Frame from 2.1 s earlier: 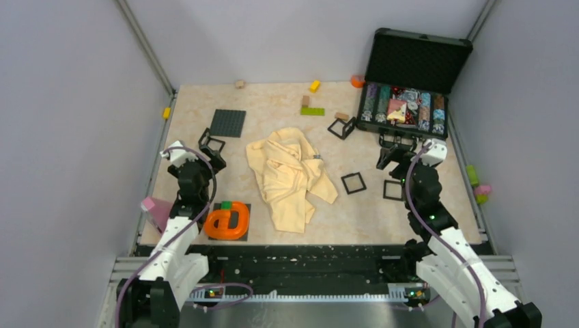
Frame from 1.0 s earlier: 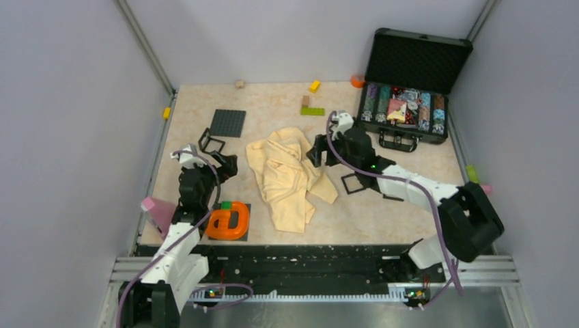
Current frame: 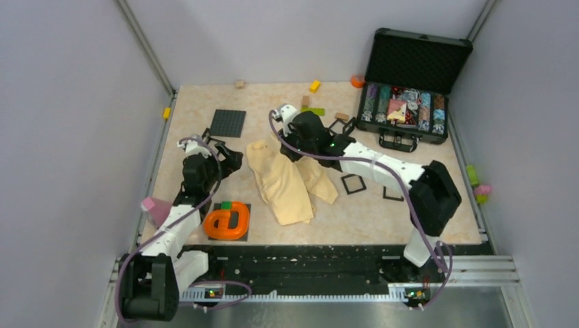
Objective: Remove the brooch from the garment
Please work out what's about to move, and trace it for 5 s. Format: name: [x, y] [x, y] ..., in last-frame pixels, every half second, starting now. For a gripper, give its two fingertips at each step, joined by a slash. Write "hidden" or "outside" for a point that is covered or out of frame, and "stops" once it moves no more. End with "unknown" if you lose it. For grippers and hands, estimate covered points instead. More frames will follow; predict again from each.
pale yellow shirt: [289, 175] [287, 184] [288, 186] [287, 186] [287, 186] [288, 185] [282, 186] [286, 188] [289, 188] [289, 188] [287, 180]
blue star-shaped brooch: hidden [317, 158] [316, 158] hidden hidden hidden hidden hidden [303, 180] [303, 180] [302, 172]
robot's left gripper: [223, 163]/[240, 154] [233, 165]/[250, 156] [267, 171]/[289, 175] [292, 165]/[306, 173] [299, 171]/[310, 179] [261, 156]/[261, 156] [255, 162]/[255, 162] [275, 207]/[290, 211] [236, 156]/[257, 151] [242, 167]/[259, 162] [247, 158]/[259, 155]
robot's right gripper: [281, 151]/[281, 151] [271, 225]/[279, 209] [322, 164]/[339, 159] [328, 177]/[339, 176] [329, 187]/[335, 186] [338, 179]/[338, 179] [306, 137]/[307, 137] [337, 188]/[337, 188] [330, 163]/[343, 161] [319, 160]/[334, 155] [323, 157]/[323, 157]

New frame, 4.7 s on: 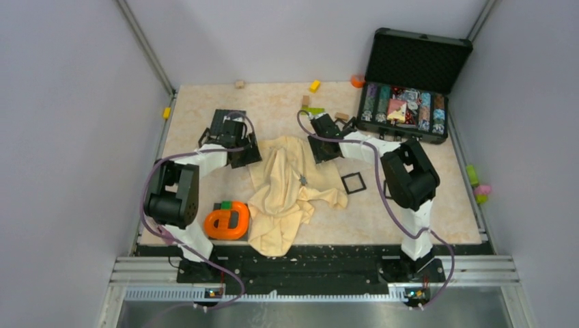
pale yellow shirt: [289, 188] [286, 176] [284, 163] [272, 126] [265, 104] [273, 121] [282, 155] [286, 180] stops
blue star-shaped brooch: [303, 180] [301, 168] [300, 156] [305, 121] [309, 97] [321, 111] [316, 133] [303, 146] [294, 147] [289, 142] [289, 142]
robot's left gripper: [246, 163]/[260, 159] [252, 154]/[252, 154] [239, 129]/[239, 129] [216, 95]/[216, 95] [194, 71]/[194, 71] [167, 68]/[167, 68] [210, 90]/[210, 90] [235, 134]/[235, 134] [229, 122]/[229, 122] [236, 112]/[251, 110] [256, 133]/[269, 132]
robot's right gripper: [319, 159]/[331, 155] [322, 157]/[323, 157] [319, 126]/[319, 126] [320, 78]/[320, 78] [333, 36]/[334, 35] [357, 35]/[357, 35] [335, 72]/[336, 72] [308, 116]/[308, 116] [300, 93]/[301, 93] [304, 131]/[316, 128] [303, 167]/[315, 162]

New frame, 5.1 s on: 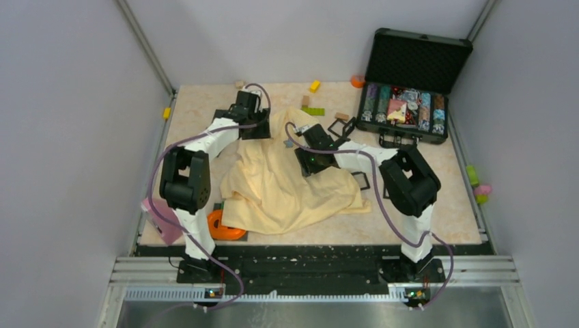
pale yellow shirt: [288, 179] [290, 189] [290, 196] stops
blue star-shaped brooch: [289, 142] [298, 164] [298, 172] [299, 175] [299, 175] [299, 175] [301, 173] [300, 171] [301, 167] stops
robot's left gripper: [256, 137]/[269, 136] [251, 173]/[261, 172] [252, 166]/[265, 166] [288, 168]/[299, 169] [293, 170]/[300, 168] [296, 174]/[300, 172] [299, 171]/[299, 171] [297, 169]/[297, 169] [298, 163]/[298, 163] stops
robot's right gripper: [304, 172]/[314, 168] [317, 206]/[317, 206] [311, 187]/[318, 183] [328, 177]/[337, 176] [321, 176]/[331, 175] [319, 177]/[328, 176] [317, 178]/[327, 177] [313, 181]/[323, 177] [303, 177]/[310, 165] stops

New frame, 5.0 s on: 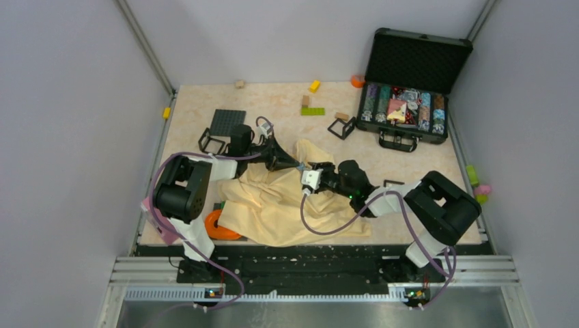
robot's left gripper: [299, 163]/[299, 163] [299, 162]/[299, 162] [294, 165]/[297, 159] [276, 160]/[283, 159] [276, 167]/[285, 171] [286, 166]/[294, 176] [297, 171]/[300, 179] [299, 170]/[302, 179] [296, 165]/[300, 175] [303, 168]/[305, 176] [298, 171]/[300, 179]
robot's right gripper: [305, 174]/[308, 163] [302, 169]/[304, 164] [301, 168]/[301, 168] [296, 166]/[296, 165] [298, 168]/[298, 168] [304, 165]/[304, 164] [305, 171]/[305, 170] [306, 171]/[306, 170] [305, 174]/[305, 174] [307, 177]/[306, 176] [304, 172]/[304, 171]

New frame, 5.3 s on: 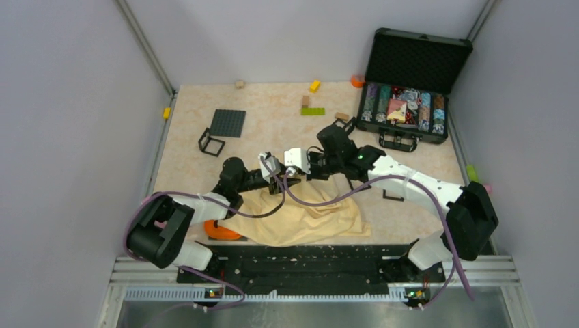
robot's left gripper: [299, 171]/[301, 179] [300, 174]/[301, 177] [302, 175]/[302, 175] [299, 172]/[299, 172] [299, 169]/[299, 169] [301, 169]/[301, 169] [301, 169]/[301, 169] [299, 163]/[301, 170] [301, 152]/[308, 172] [307, 168]/[307, 168] [302, 159]/[308, 172]
robot's right gripper: [303, 173]/[303, 172] [303, 174]/[303, 174] [303, 175]/[303, 175] [306, 173]/[307, 162] [314, 171]/[316, 165] [307, 170]/[308, 162] [305, 171]/[305, 165] [304, 165]/[304, 164] [314, 156]/[314, 156] [317, 160]/[317, 160] [321, 160]/[321, 160]

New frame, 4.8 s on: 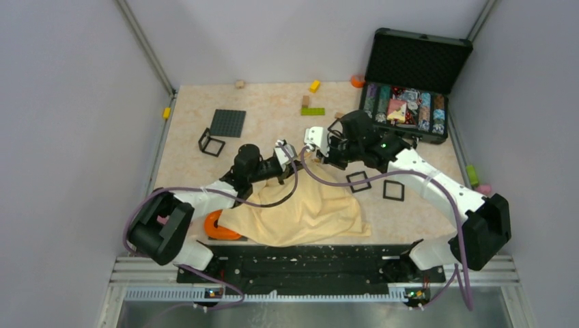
robot's left gripper: [305, 165]/[305, 165] [303, 157]/[309, 175] [308, 159]/[311, 172] [310, 160]/[313, 174] [311, 165]/[313, 174] [311, 167]/[312, 170] [310, 164]/[312, 172] [306, 161]/[309, 170] [307, 165]/[307, 165] [307, 168]/[307, 169] [302, 161]/[306, 172]
robot's right gripper: [321, 160]/[321, 160] [316, 161]/[316, 161] [312, 166]/[312, 165] [312, 167]/[312, 166] [311, 165]/[311, 164] stops

